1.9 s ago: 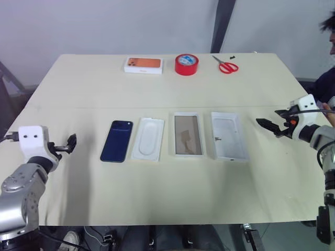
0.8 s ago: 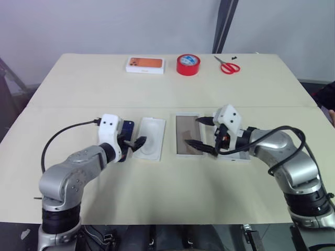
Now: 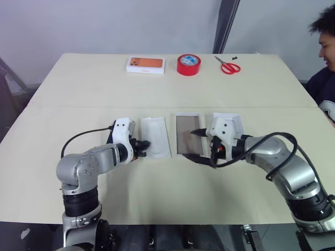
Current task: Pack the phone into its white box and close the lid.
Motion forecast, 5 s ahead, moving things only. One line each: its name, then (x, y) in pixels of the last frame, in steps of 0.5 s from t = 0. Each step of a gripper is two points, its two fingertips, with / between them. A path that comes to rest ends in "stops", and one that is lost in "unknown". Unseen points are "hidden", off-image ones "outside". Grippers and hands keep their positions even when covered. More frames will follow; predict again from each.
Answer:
white moulded tray insert: (155, 138) (147, 125) (148, 117) (160, 127) (172, 135) (170, 138) (169, 138) (169, 137) stops
white box base with brown interior: (188, 135) (188, 135) (173, 139) (171, 139) (171, 139) (170, 139) (169, 139) (169, 138) stops
left gripper: (150, 143)/(148, 145) (138, 125)/(137, 128) (139, 120)/(138, 122) (151, 128)/(150, 131) (163, 135)/(161, 139) (162, 130)/(161, 134) (136, 127)/(137, 132) (123, 143)/(133, 153) (123, 142)/(124, 150) (123, 140)/(116, 147) (124, 139)/(114, 144)
right gripper: (182, 154)/(190, 132) (184, 164)/(193, 147) (165, 163)/(174, 147) (176, 160)/(181, 142) (183, 156)/(185, 138) (180, 148)/(183, 133) (169, 131)/(171, 129) (161, 132)/(163, 130) (147, 139)/(149, 136) (134, 146)/(135, 143) (127, 149)/(128, 146)

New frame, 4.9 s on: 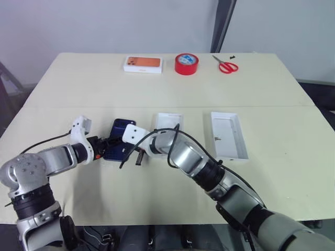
dark blue phone: (120, 140) (120, 138) (132, 134) (152, 129) (166, 129) (170, 134) (169, 135) (169, 135) (183, 140) (202, 147) (209, 152)
white moulded tray insert: (169, 135) (168, 135) (167, 135) (167, 135) (168, 135) (169, 135) (169, 135) (169, 135) (183, 141) (202, 147) (209, 152)
white box base with brown interior: (169, 136) (168, 136) (167, 136) (167, 136) (168, 136) (169, 136) (169, 136) (169, 136) (183, 141) (202, 148) (209, 152)
white box lid with blue phone picture: (229, 136) (229, 136) (229, 136) (229, 136) (229, 136) (229, 136) (229, 136) (229, 136) (234, 138) (240, 140) (243, 139)
left gripper: (124, 139)/(113, 144) (126, 139)/(117, 143) (135, 136)/(130, 140) (151, 131)/(147, 135) (162, 131)/(159, 134) (170, 133)/(163, 139) (170, 126)/(165, 130) (140, 129)/(138, 132) (162, 139)/(161, 141) (186, 150)/(185, 152) (193, 155)/(192, 156)
right gripper: (127, 150)/(127, 146) (129, 149)/(129, 146) (146, 142)/(147, 139) (172, 131)/(174, 129) (190, 125)/(191, 123) (192, 125)/(194, 123) (191, 125)/(193, 123) (188, 130)/(191, 128) (197, 141)/(198, 139) (210, 153)/(211, 150) (217, 156)/(218, 154)

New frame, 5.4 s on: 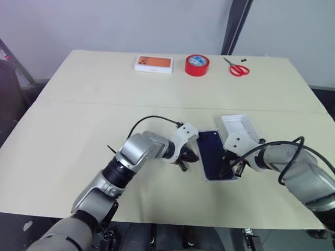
dark blue phone: (215, 155) (210, 160) (208, 162) (209, 159) stops
white moulded tray insert: (215, 155) (210, 160) (208, 162) (209, 159) stops
white box base with brown interior: (215, 156) (210, 160) (208, 162) (209, 160) stops
white box lid with blue phone picture: (244, 138) (243, 135) (243, 134) (243, 134) (243, 134) (243, 135) (228, 132) (189, 122) (177, 136) (192, 139) (192, 143)
left gripper: (199, 158)/(198, 160) (194, 158)/(192, 159) (191, 161)/(189, 163) (193, 164)/(191, 166) (193, 163)/(191, 165) (185, 155)/(185, 159) (171, 142)/(173, 147) (152, 128)/(154, 132) (162, 131)/(164, 134) (187, 136)/(189, 140) (182, 138)/(183, 141)
right gripper: (223, 159)/(224, 156) (226, 160)/(228, 158) (228, 165)/(230, 160) (224, 161)/(224, 157) (223, 156)/(225, 154) (226, 152)/(232, 149) (216, 145)/(223, 141) (188, 135)/(192, 136) (174, 138)/(177, 139) (207, 127)/(211, 129) (211, 138)/(213, 137)

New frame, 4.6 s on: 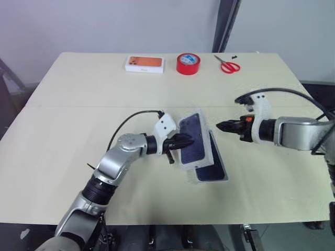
white box lid with blue phone picture: (195, 140) (192, 144) (199, 147) (208, 152) (212, 155) stops
left gripper: (192, 137)/(194, 141) (179, 138)/(180, 141) (180, 144)/(182, 146) (188, 150)/(189, 153) (192, 154)/(194, 157) (194, 156)/(196, 159) (193, 155)/(195, 159) (191, 154)/(193, 157) (192, 153)/(194, 156) stops
right gripper: (216, 125)/(219, 127) (210, 141)/(212, 139) (213, 147)/(214, 144) (219, 151)/(220, 148) (224, 154)/(225, 151) (225, 155)/(226, 152) (225, 156)/(226, 153) (224, 156)/(225, 153) (225, 157)/(226, 154) (227, 158)/(228, 154) (233, 154)/(235, 152)

